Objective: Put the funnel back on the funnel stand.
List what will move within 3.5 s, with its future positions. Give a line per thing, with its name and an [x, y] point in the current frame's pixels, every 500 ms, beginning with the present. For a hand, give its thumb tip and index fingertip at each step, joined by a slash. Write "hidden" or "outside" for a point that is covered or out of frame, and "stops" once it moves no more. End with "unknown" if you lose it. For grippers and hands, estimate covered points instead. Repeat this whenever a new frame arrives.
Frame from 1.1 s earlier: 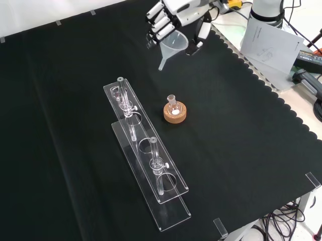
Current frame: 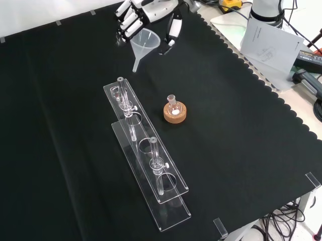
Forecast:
translucent plastic funnel: [143, 45] [133, 52] [121, 61] [122, 65] [123, 71] [121, 79] [116, 85] [116, 85]
white five-fingered robot hand: [160, 53]/[122, 42] [150, 61]/[109, 52] [137, 69]/[98, 62] [139, 73]/[99, 66] [140, 79]/[101, 73] [144, 84]/[102, 79] [152, 81]/[105, 77] [164, 64]/[117, 56]

